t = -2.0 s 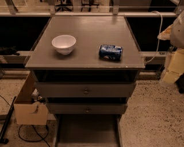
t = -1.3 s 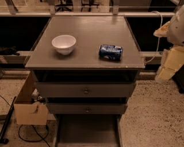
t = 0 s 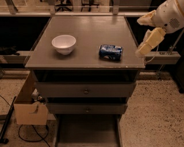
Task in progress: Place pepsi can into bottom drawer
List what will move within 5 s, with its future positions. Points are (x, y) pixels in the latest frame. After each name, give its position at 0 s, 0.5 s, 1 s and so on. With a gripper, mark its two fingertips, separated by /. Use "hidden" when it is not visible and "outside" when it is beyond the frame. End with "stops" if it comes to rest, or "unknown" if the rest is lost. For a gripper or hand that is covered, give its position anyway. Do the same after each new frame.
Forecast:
robot gripper with yellow fingers: (138, 55)/(138, 21) (129, 52)/(133, 22) (122, 55)/(130, 27) (117, 57)/(127, 33) (114, 59)/(124, 36) (113, 61)/(122, 39) (113, 64)/(121, 42) (113, 61)/(118, 46) (113, 59)/(116, 48) stops

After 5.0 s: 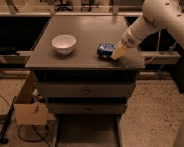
blue pepsi can: (109, 51) (113, 40) (125, 38) (141, 46) (148, 58) (150, 64) (145, 65) (131, 80) (124, 90) (119, 98) (114, 106)
robot gripper with yellow fingers: (113, 58)/(115, 47) (118, 47)/(120, 35) (131, 46)/(134, 33) (147, 56)/(151, 40) (155, 69)/(158, 51) (156, 76)/(160, 58) (150, 77)/(156, 60) (134, 92)/(141, 77) (126, 102)/(134, 88) (122, 110)/(130, 96) (115, 117)/(123, 106)

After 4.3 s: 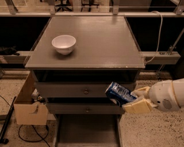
blue pepsi can: (121, 95) (116, 103) (110, 112) (105, 119) (101, 126) (99, 130) (101, 129) (101, 127) (98, 127) (97, 126) (96, 124)
robot gripper with yellow fingers: (124, 107)/(132, 93) (117, 115)/(126, 102) (111, 123)/(119, 112) (106, 130)/(114, 120) (103, 135)/(110, 126) (101, 139)/(107, 130) (102, 137)/(108, 128) (102, 135)/(108, 127) (99, 134)/(105, 125) (98, 133)/(103, 123) (97, 131)/(101, 121)

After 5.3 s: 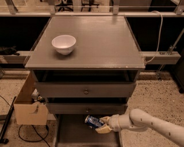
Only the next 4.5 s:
blue pepsi can: (95, 123) (94, 127) (92, 131) (92, 132) (92, 133) (93, 134) (94, 133) stops
robot gripper with yellow fingers: (96, 130)/(100, 119) (95, 134)/(99, 124) (93, 138)/(97, 128) (93, 139)/(97, 129) (92, 139)/(97, 131) (93, 140)/(98, 131) (94, 139)/(99, 131) stops

